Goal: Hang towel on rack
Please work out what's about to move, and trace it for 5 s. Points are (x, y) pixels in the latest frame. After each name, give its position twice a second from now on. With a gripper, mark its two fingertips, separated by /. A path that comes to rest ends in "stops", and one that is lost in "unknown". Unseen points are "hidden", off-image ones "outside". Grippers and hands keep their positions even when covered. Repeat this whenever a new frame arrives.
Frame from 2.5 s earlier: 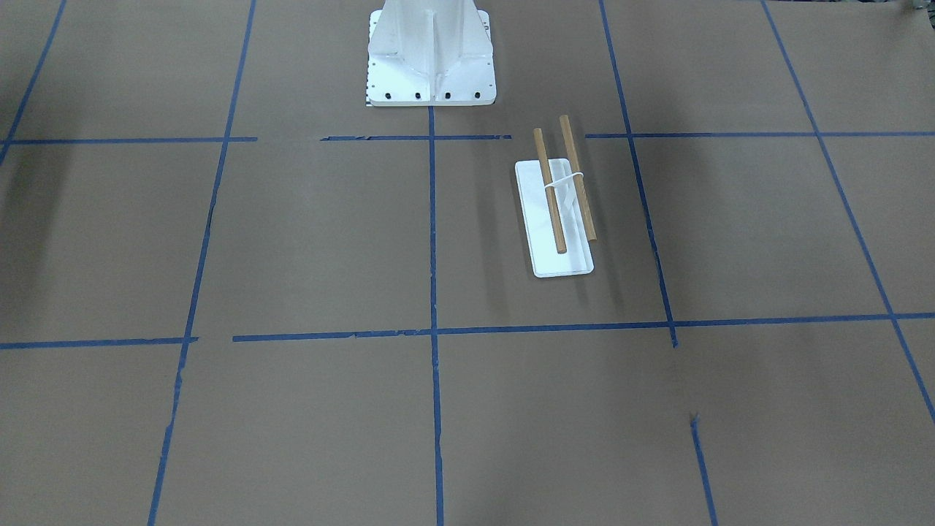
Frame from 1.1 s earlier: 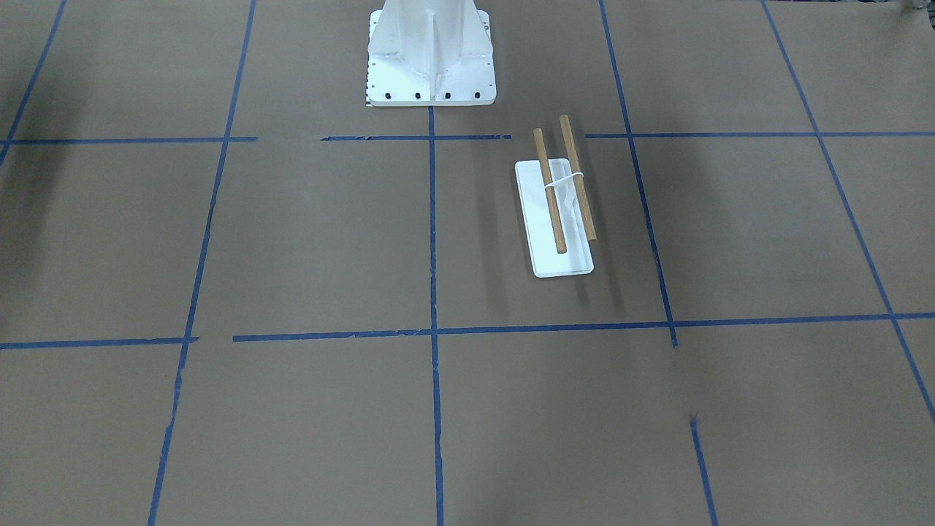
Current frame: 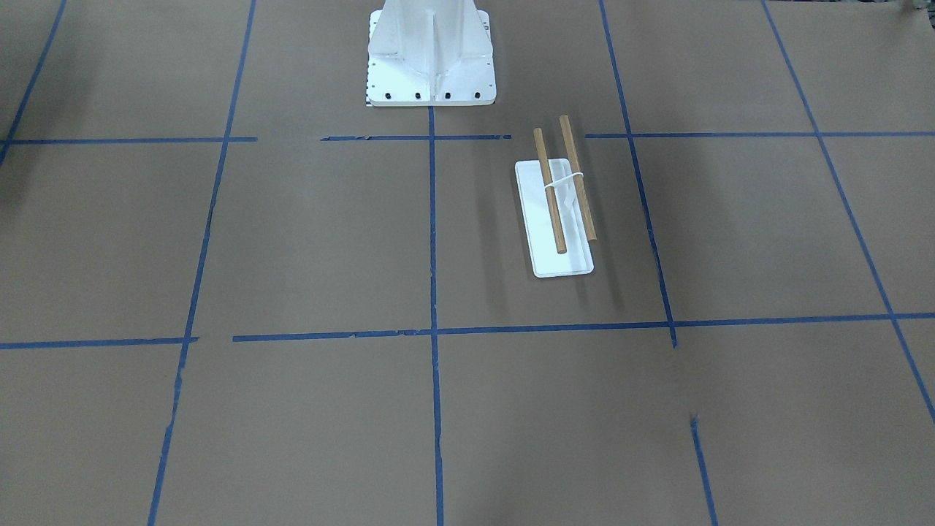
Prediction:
purple towel: hidden hidden hidden hidden hidden (3, 235) (98, 258) (201, 273) (292, 250) (383, 228) (413, 213)
robot's left gripper: outside outside outside outside outside outside (913, 244)/(844, 212) (746, 241)/(690, 220) (590, 215)/(549, 209) (523, 202)/(487, 207) (480, 199)/(443, 209)
robot's right gripper: outside outside outside outside outside outside outside (161, 214)/(157, 217) (312, 186)/(309, 190) (373, 167)/(370, 171) (412, 146)/(410, 149)

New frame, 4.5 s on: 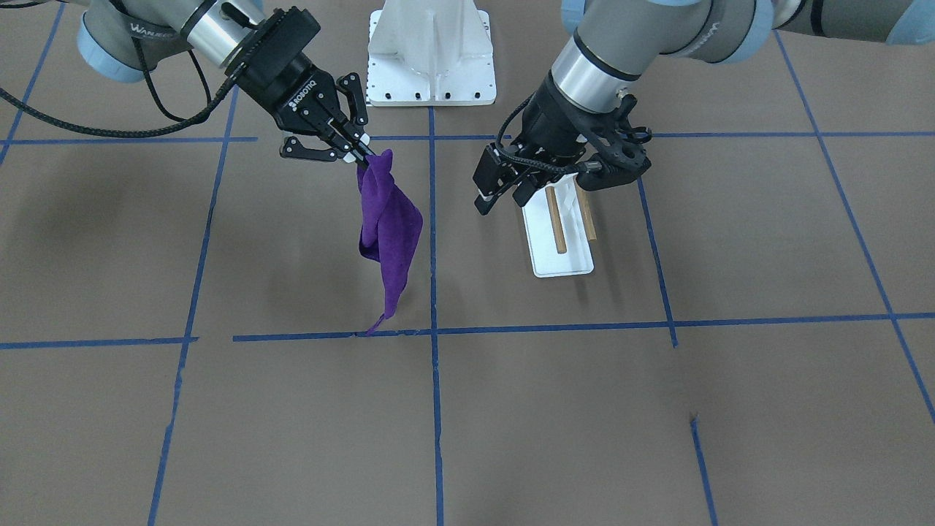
purple towel: (389, 226) (414, 212) (433, 200) (433, 194) (442, 197) (477, 207) (513, 211) (549, 213) (565, 209) stops
robot's left gripper: (519, 202)/(484, 208) (478, 199)/(441, 209) (462, 193)/(428, 201) (445, 197)/(442, 197) (450, 198)/(449, 198) (486, 188)/(485, 188) (544, 191)/(543, 191) (603, 194)/(602, 194) (623, 199)/(621, 199) (644, 205)/(615, 198) (760, 229)/(702, 211)
robot's right gripper: (376, 166)/(373, 170) (414, 145)/(411, 148) (424, 128)/(422, 131) (424, 126)/(422, 130) (419, 127)/(416, 131) (382, 122)/(345, 159) (305, 165)/(249, 199) (216, 195)/(154, 227) (189, 200)/(126, 231) (155, 205)/(85, 234) (36, 205)/outside

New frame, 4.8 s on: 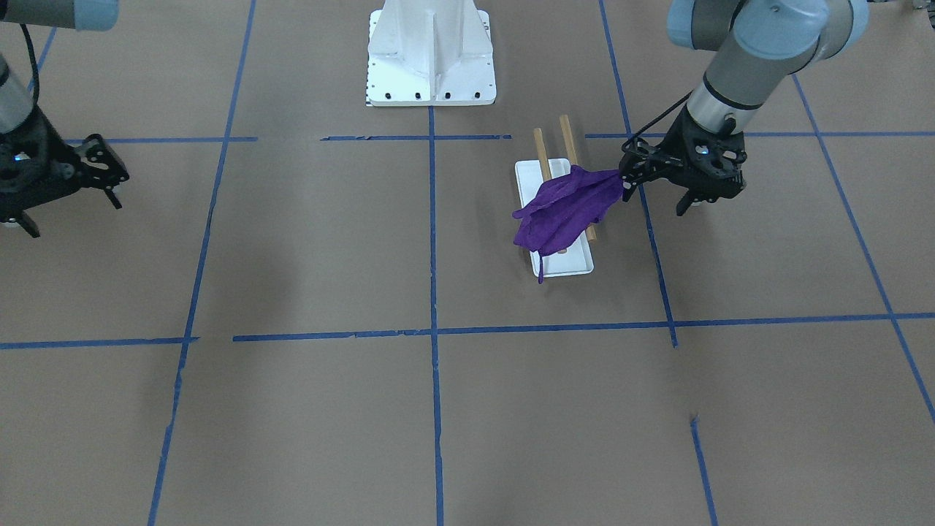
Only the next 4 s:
robot's left gripper: (708, 219)/(654, 203) (841, 237)/(781, 224) outside/(921, 207) outside outside stops
robot's right gripper: (82, 204)/(6, 226) outside outside outside outside stops

